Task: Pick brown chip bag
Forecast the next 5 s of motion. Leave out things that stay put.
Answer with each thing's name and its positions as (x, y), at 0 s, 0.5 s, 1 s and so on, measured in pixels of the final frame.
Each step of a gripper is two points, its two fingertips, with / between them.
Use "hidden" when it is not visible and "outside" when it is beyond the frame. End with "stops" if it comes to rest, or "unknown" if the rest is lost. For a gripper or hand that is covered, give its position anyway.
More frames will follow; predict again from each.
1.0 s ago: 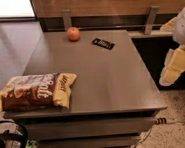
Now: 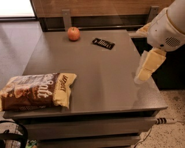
robot gripper with yellow fingers: (138, 82)/(137, 32) (115, 82)/(112, 40) (108, 82)/(105, 42) (104, 82)/(101, 42) (93, 81)/(90, 42) (74, 87)/(72, 45) (61, 96)/(60, 54) (50, 108)/(50, 65) (46, 118)/(46, 74) (47, 113)/(47, 80) (48, 103)/(47, 92)

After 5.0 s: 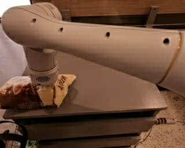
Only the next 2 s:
brown chip bag: (34, 92) (34, 91) (33, 90) (37, 82) (40, 69)
robot gripper with yellow fingers: (48, 103)/(47, 92) (47, 100)/(47, 91) (47, 98)/(46, 90) (55, 87)/(54, 81) (65, 75)/(65, 69)

